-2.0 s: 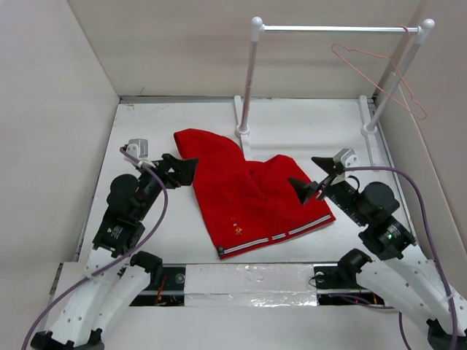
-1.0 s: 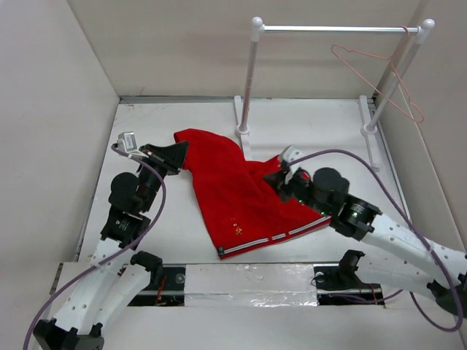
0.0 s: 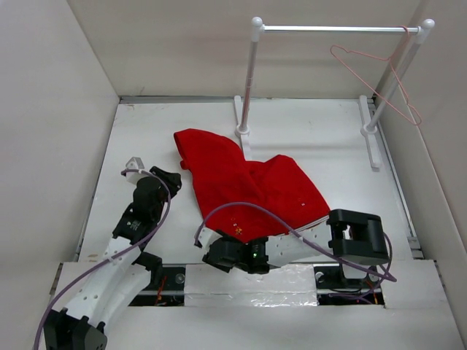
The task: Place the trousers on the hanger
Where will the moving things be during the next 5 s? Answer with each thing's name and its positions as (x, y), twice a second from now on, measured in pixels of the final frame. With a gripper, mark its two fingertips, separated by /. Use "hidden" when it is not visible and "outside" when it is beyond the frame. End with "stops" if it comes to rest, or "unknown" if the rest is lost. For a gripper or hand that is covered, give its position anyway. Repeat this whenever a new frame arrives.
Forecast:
red trousers: (250, 194) (254, 190) (245, 165) (250, 153) (251, 152) (254, 148) (247, 161) (252, 184) stops
robot's left gripper: (172, 180)/(178, 174) (174, 183)/(180, 178) (191, 194)/(198, 189) (216, 198)/(230, 193) (233, 193)/(235, 192) (191, 173)/(193, 172) (119, 167)/(122, 165) (136, 177)/(139, 176) (156, 172)/(159, 171) (129, 172)/(153, 160) (144, 175)/(162, 166)
robot's right gripper: (217, 258)/(224, 244) (228, 232)/(228, 232) (267, 142)/(267, 142) (284, 117)/(284, 117) (288, 115)/(288, 115) (327, 115)/(327, 115) (370, 114)/(370, 114) (359, 150)/(359, 150) (368, 138)/(368, 138) (330, 131)/(347, 133) (297, 167)/(297, 167)

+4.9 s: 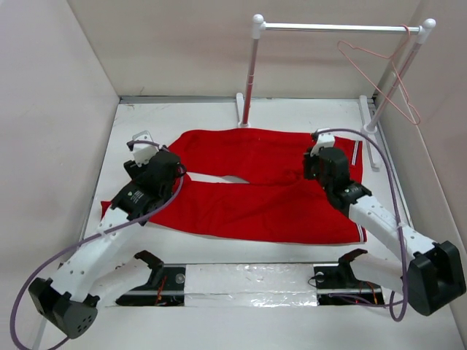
robot's left gripper: (145, 173)/(165, 164) (124, 196)/(141, 179) (137, 190)/(151, 174) (134, 194)/(145, 175) (138, 182)/(140, 177) (130, 150)/(132, 147) (108, 129)/(112, 125) (110, 114)/(121, 107) (234, 151)/(236, 150) (263, 202)/(275, 206) (257, 199)/(269, 205)
robot's right gripper: (304, 160)/(304, 160) (277, 177)/(277, 177) (267, 184)/(267, 184) (262, 187)/(262, 187) (260, 189)/(260, 189) (260, 189)/(260, 189) (266, 185)/(266, 185) (280, 178)/(280, 178) (324, 168)/(328, 169) (352, 180)/(363, 189) (357, 178)/(368, 189)

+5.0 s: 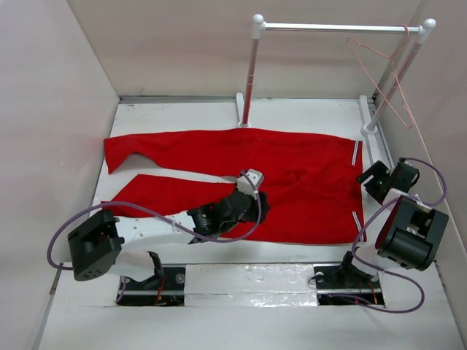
red trousers: (245, 184) (245, 184) (246, 184) (259, 190) stops
robot's left gripper: (257, 199)/(269, 205) (237, 188)/(249, 192) (239, 190)/(250, 194) (242, 195)/(254, 200) (202, 175)/(213, 171) (156, 190)/(166, 178) (117, 210)/(123, 192) (120, 218)/(125, 198) (128, 176)/(129, 174) (137, 197)/(141, 190) (135, 208)/(143, 191)
robot's right gripper: (357, 178)/(368, 189) (356, 182)/(357, 183) (360, 176)/(360, 176) (384, 182)/(385, 183) (339, 163)/(339, 163) (259, 195)/(259, 195) (243, 201)/(243, 201) (243, 199)/(243, 199) (242, 202)/(242, 202) (243, 201)/(243, 201) (245, 200)/(245, 200)

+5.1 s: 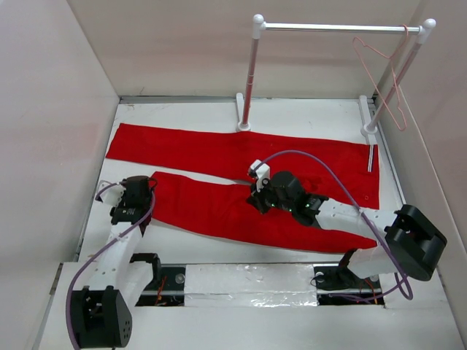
robot's left gripper: (135, 209)/(142, 191) (128, 217)/(130, 200) (127, 206)/(128, 199) (128, 202)/(133, 183) (130, 202)/(133, 184) (130, 190)/(130, 188) (114, 166)/(115, 163) (124, 150)/(125, 148) (161, 180)/(162, 179) (166, 212)/(178, 198) (145, 205)/(153, 190)
robot's right gripper: (245, 201)/(245, 201) (244, 202)/(244, 202) (244, 202)/(244, 202) (244, 201)/(244, 201) (244, 200)/(244, 200) (244, 200)/(244, 200) (249, 194)/(256, 187) (323, 174)/(332, 176) (286, 174)/(286, 174) (272, 174)/(272, 174) (267, 179)/(267, 179)

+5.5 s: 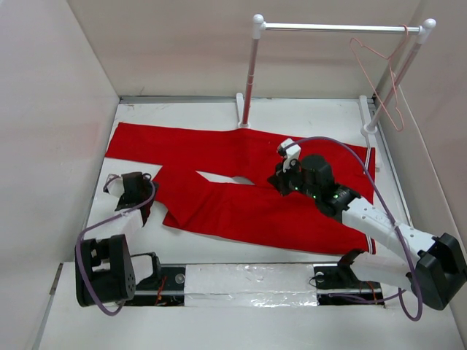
red trousers: (258, 187) (258, 187) (257, 187) (257, 187) (255, 186) (255, 186) (252, 185) (247, 183) (247, 181) (249, 181) (254, 181)
robot's left gripper: (149, 199)/(154, 185) (154, 193)/(155, 192) (152, 195)/(153, 193) (135, 170)/(135, 168) (115, 157)/(117, 155) (123, 157)/(125, 156) (112, 165)/(114, 164) (113, 166)/(115, 165) (115, 166)/(117, 164) (110, 175)/(112, 174) (106, 177)/(108, 176)
robot's right gripper: (266, 179)/(266, 179) (264, 179)/(264, 179) (246, 190)/(246, 190) (257, 181)/(257, 181) (329, 183)/(344, 188) (368, 191)/(380, 204) (362, 183)/(368, 190) (353, 157)/(353, 157) (358, 152)/(367, 160) (369, 203)/(376, 213) (367, 209)/(372, 218)

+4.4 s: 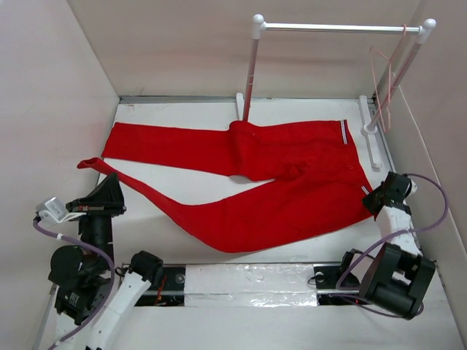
red trousers: (247, 181) (253, 181) (258, 181) (265, 181) (264, 176) (263, 170) (258, 166) (254, 161) (251, 156) stops
robot's left gripper: (113, 171)/(115, 171) (107, 177)/(108, 176) (105, 177)/(107, 177) (98, 179)/(100, 178) (100, 172)/(102, 171) (106, 154)/(108, 151) (103, 145)/(105, 143) (101, 145)/(102, 143) (105, 127)/(106, 125) (108, 134)/(122, 124) (123, 166)/(136, 154)
robot's right gripper: (367, 202)/(367, 203) (369, 210)/(376, 222) (372, 207)/(372, 207) (416, 190)/(416, 190) (406, 183)/(406, 183) (397, 152)/(397, 152) (390, 140)/(390, 140) (381, 131)/(381, 131) (373, 124)/(373, 124) (367, 121)/(380, 129) (359, 159)/(368, 167)

